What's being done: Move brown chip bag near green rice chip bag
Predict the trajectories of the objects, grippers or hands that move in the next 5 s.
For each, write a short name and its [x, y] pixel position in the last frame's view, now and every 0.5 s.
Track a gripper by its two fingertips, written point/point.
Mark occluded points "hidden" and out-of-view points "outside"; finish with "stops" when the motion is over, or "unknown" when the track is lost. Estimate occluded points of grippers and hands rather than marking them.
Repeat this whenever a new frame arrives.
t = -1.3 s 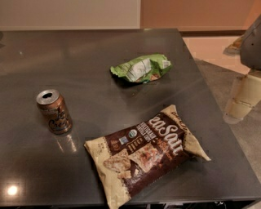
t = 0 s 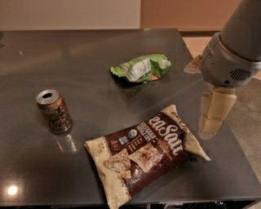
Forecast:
brown chip bag: [144, 153] [144, 153] [144, 153] [144, 155] [145, 148] [149, 132] [154, 104] [157, 83] [159, 72] [160, 66] [163, 72]
robot gripper: [185, 71]/[206, 137] [165, 90]/[195, 158] [151, 106]/[188, 176] [151, 121]/[173, 162] [157, 121]/[167, 146] [164, 108]/[168, 125] [168, 84]/[170, 99] [170, 70]/[171, 81] [170, 61]/[171, 71] [170, 56]/[172, 66] [168, 59]/[170, 68]

